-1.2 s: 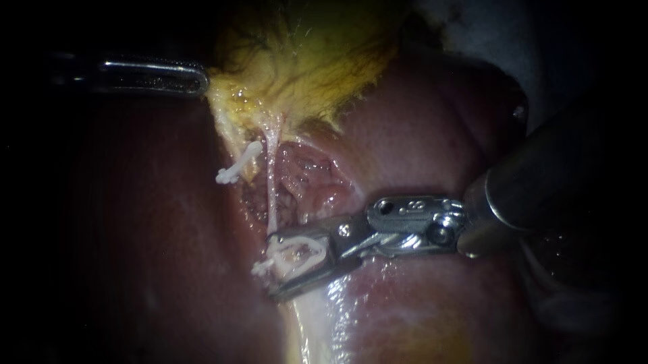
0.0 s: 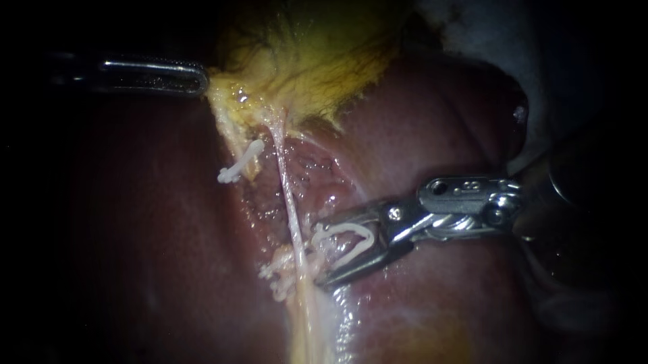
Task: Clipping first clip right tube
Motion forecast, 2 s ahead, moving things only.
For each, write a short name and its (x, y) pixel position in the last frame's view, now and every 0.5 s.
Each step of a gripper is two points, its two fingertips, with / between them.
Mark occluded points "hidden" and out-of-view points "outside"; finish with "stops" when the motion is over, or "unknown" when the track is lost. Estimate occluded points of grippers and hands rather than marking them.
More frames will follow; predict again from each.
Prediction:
white surgical clip: (343, 247) (323, 242) (305, 243) (298, 264) (298, 269)
right gripper: (316, 229)/(320, 285) (297, 226)/(300, 277) (278, 229)/(284, 277) (266, 254)/(282, 303) (263, 262)/(285, 308)

